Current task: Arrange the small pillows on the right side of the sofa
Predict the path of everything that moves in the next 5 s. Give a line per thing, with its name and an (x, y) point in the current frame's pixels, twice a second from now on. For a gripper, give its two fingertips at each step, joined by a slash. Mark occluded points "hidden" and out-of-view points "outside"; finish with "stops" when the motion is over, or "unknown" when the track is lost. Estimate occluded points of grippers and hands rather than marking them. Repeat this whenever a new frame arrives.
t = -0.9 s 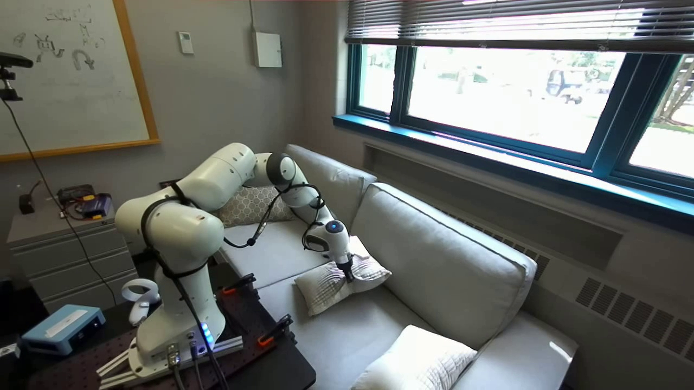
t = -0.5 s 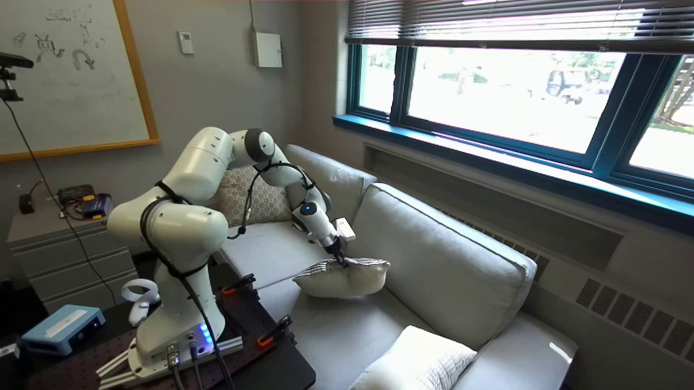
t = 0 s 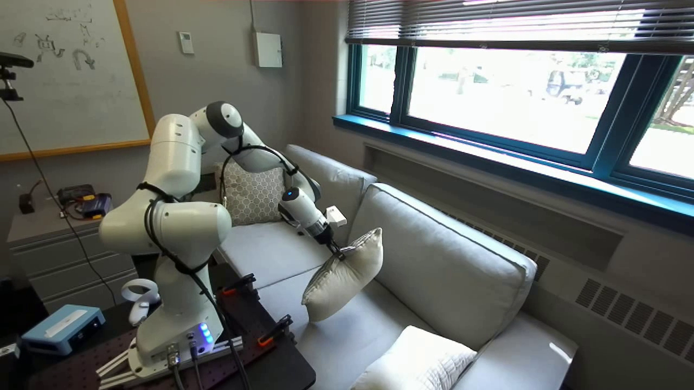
small striped white pillow: (343, 276) (339, 293) (346, 314) (366, 321) (388, 308) (386, 313) (387, 320) (388, 323) stops
gripper: (343, 256)/(343, 257) (341, 269)/(341, 270) (351, 290)/(352, 291) (378, 297)/(380, 298) (396, 286)/(398, 287) (395, 289)/(397, 290) (397, 299)/(398, 301) (392, 310)/(393, 311) (404, 317)/(405, 318) (410, 320)/(410, 322) (413, 322)/(414, 335)

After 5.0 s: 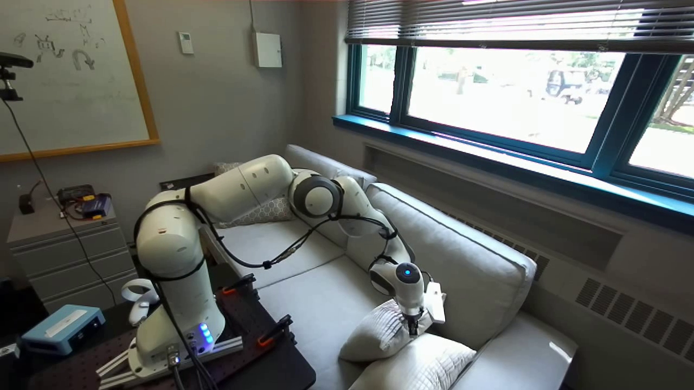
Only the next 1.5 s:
gripper: (413, 322)/(414, 335) (415, 328)/(416, 352) (415, 309)/(415, 331) (410, 274)/(413, 293)

